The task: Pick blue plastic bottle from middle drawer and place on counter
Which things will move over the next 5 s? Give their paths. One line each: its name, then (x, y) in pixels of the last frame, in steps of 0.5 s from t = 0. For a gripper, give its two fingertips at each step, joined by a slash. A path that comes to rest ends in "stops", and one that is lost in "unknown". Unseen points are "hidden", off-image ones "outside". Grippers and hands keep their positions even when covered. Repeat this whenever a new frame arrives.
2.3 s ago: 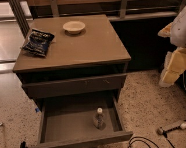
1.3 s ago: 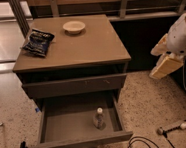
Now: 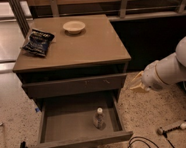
robot gripper with yellow fingers: (130, 84)/(130, 88) (121, 95)/(121, 99) (112, 106)/(112, 109) (110, 110)/(110, 112) (109, 113)/(109, 116) (110, 115)/(110, 118) (112, 111)/(110, 125) (112, 106)/(109, 131) (110, 106)/(107, 130) (107, 105)/(103, 128) (103, 104)/(100, 127)

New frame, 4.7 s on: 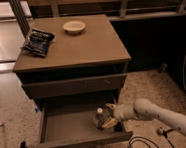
clear plastic bottle with white cap: (99, 119) (99, 119) (99, 119) (99, 119) (98, 114) (97, 107) (96, 99) (96, 97) (96, 83) (97, 68) (97, 62)
robot gripper with yellow fingers: (106, 105)/(102, 127) (102, 105)/(99, 127) (99, 107)/(96, 129) (98, 109)/(96, 125) (97, 105)/(95, 119) (96, 97)/(94, 111) (95, 90)/(92, 104) (95, 88)/(92, 102) (95, 73)/(92, 86) (95, 58)/(91, 70) (96, 53)/(92, 65)

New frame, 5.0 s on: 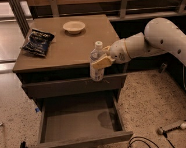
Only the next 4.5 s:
clear plastic bottle with white cap: (97, 62) (97, 56) (96, 50) (95, 45) (94, 40) (94, 38) (94, 38) stops
robot gripper with yellow fingers: (96, 53)/(92, 65) (96, 47)/(91, 58) (95, 41)/(90, 52) (94, 35)/(89, 46) (93, 30)/(88, 41) (93, 28)/(88, 39) (94, 29)/(89, 40) (92, 30)/(87, 40) (92, 30)/(87, 40) (92, 30)/(87, 42)

